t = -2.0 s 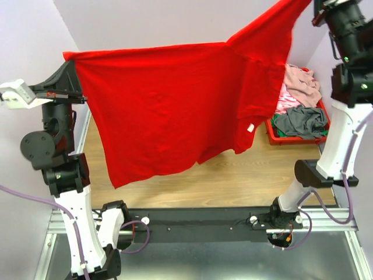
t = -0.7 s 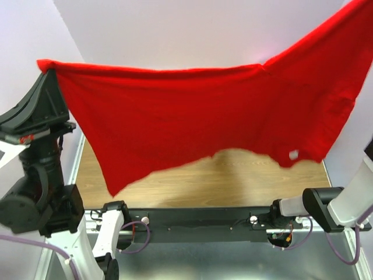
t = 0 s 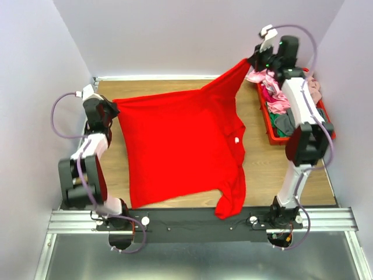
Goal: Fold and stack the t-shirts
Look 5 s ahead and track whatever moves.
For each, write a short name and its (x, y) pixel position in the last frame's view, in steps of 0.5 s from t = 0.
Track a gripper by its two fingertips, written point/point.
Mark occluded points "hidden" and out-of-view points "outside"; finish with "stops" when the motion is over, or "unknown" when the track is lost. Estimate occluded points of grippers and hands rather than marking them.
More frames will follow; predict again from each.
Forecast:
red t-shirt: (184, 143) (177, 132) (177, 131) (176, 131) (174, 133) (173, 135) stops
robot's left gripper: (114, 103)/(114, 103) (110, 94)/(110, 94) (108, 93)/(108, 93) (109, 94)/(109, 94) (103, 89)/(103, 89) (103, 92)/(103, 92) (103, 89)/(103, 89) (103, 87)/(103, 87) (104, 89)/(104, 89) stops
robot's right gripper: (248, 60)/(248, 60) (236, 74)/(236, 74) (233, 66)/(233, 66) (227, 63)/(227, 63) (214, 67)/(214, 67) (214, 79)/(214, 79) (210, 67)/(210, 67) (205, 68)/(205, 68) (206, 68)/(206, 68) (206, 70)/(206, 70) (206, 76)/(206, 76)

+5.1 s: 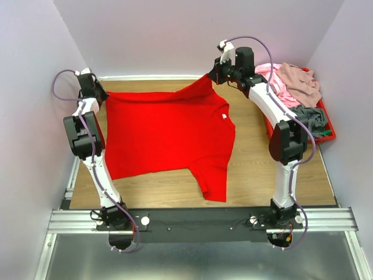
robot's left gripper: (104, 95)/(104, 95) (103, 103)/(103, 103) (104, 107)/(104, 107) (104, 107)/(104, 107) (105, 109)/(105, 109) (102, 113)/(106, 110) (80, 104)/(91, 96) (88, 110)/(99, 103) (95, 114)/(107, 108) (98, 114)/(110, 108) (98, 114)/(110, 108)
robot's right gripper: (207, 76)/(207, 76) (209, 79)/(209, 79) (211, 81)/(211, 81) (212, 85)/(212, 85) (212, 84)/(212, 84) (213, 86)/(213, 86) (216, 96)/(216, 96) (218, 108)/(218, 108) (217, 116)/(217, 116) (216, 118)/(216, 118) (213, 125)/(216, 121)

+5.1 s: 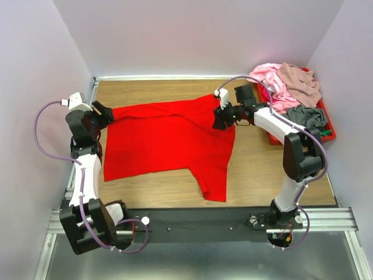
red t-shirt: (174, 141) (174, 141) (174, 141) (174, 141) (174, 141) (174, 141) (174, 141) (177, 140) (187, 139) stops
robot's left gripper: (99, 114)/(110, 109) (99, 114)/(111, 109) (100, 114)/(112, 109) (101, 114)/(112, 109) (101, 114)/(112, 109) (101, 115)/(113, 110) (102, 115)/(113, 110) (102, 115)/(113, 110) (111, 120)/(119, 115) (130, 104)/(130, 104) (133, 116)/(133, 116)
robot's right gripper: (213, 127)/(218, 121) (204, 118)/(211, 112) (202, 117)/(207, 115) (204, 120)/(204, 120) (195, 129)/(196, 126) (211, 125)/(218, 118) (227, 123)/(233, 122) (237, 122)/(237, 122) (243, 120)/(249, 120) stops

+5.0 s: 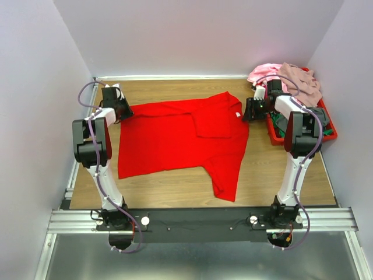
robot's left gripper: (133, 114)/(133, 114) (124, 116)/(129, 114) (113, 133)/(124, 123) (134, 164)/(140, 156) (133, 174)/(140, 164) (132, 178)/(139, 168) (131, 176)/(136, 168) (132, 175)/(136, 169) (135, 174)/(136, 173) (134, 161)/(134, 161) (133, 166)/(133, 166)
robot's right gripper: (242, 121)/(248, 120) (241, 121)/(249, 121) (240, 115)/(252, 108) (223, 156)/(223, 140) (224, 155)/(224, 140) (224, 154)/(225, 138) (224, 154)/(226, 139) (224, 152)/(226, 137) (224, 152)/(227, 137) (232, 163)/(230, 147) (238, 200)/(230, 186)

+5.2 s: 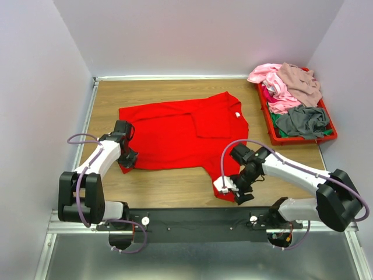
red t-shirt: (188, 138) (187, 138) (187, 137) (185, 134) (183, 130) (182, 127) (184, 125) stops
robot's left gripper: (133, 165)/(133, 165) (134, 166)/(134, 166) (134, 166)/(134, 166) (134, 162)/(134, 162) (134, 156)/(134, 156) (134, 148)/(134, 148) (134, 140)/(134, 140) (135, 136)/(135, 136) stops
robot's right gripper: (238, 204)/(229, 192) (230, 199)/(229, 196) (231, 186)/(231, 186) (227, 151)/(227, 151) (228, 132)/(228, 132) (229, 117)/(229, 117) (230, 105)/(230, 105) (230, 103)/(230, 103) (232, 102)/(232, 102) (230, 100)/(230, 100) (227, 92)/(227, 92)

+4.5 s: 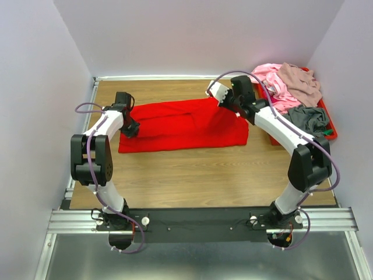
robot's left gripper: (136, 135)/(136, 135) (135, 135)/(135, 135) (135, 134)/(135, 134) (132, 133)/(132, 133) (132, 133)/(132, 133) (131, 134)/(134, 130) (127, 141)/(131, 136) (129, 148)/(134, 143) (130, 146)/(134, 142) (130, 140)/(130, 140) (124, 135)/(124, 135)
robot's right gripper: (230, 101)/(230, 101) (227, 93)/(227, 93) (226, 92)/(226, 92) (226, 91)/(226, 91) (225, 92)/(225, 92) (224, 91)/(224, 91) (224, 92)/(224, 92) (224, 94)/(224, 94) stops

